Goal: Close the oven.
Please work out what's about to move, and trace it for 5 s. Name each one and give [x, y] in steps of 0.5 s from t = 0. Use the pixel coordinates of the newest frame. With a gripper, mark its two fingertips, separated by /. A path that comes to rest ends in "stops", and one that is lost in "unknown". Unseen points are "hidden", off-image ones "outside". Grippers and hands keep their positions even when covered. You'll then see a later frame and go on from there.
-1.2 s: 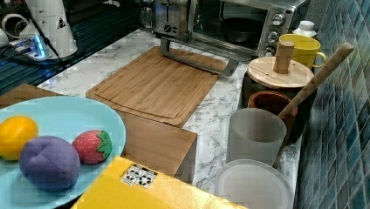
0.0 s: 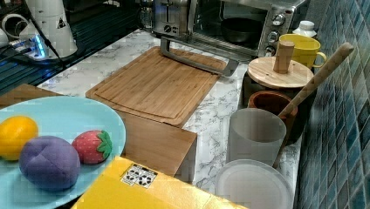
glass toaster oven door: [210, 46] [210, 46] [210, 46] [210, 46] [210, 46] [210, 46] [210, 46] [212, 41] [214, 36] [220, 28] [223, 25]
black robot gripper: outside outside [187, 44]/[191, 44] [187, 47]/[192, 46] [187, 51]/[192, 51] [187, 55]/[192, 54] [187, 58]/[192, 57] [190, 48]/[195, 47] [194, 38]/[199, 38] [200, 22]/[205, 22] outside

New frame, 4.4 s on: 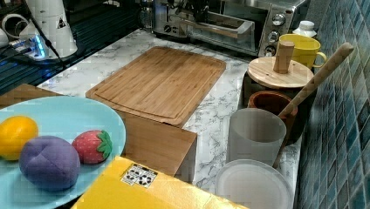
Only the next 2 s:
glass toaster oven door: [220, 29] [223, 26] [226, 23] stops

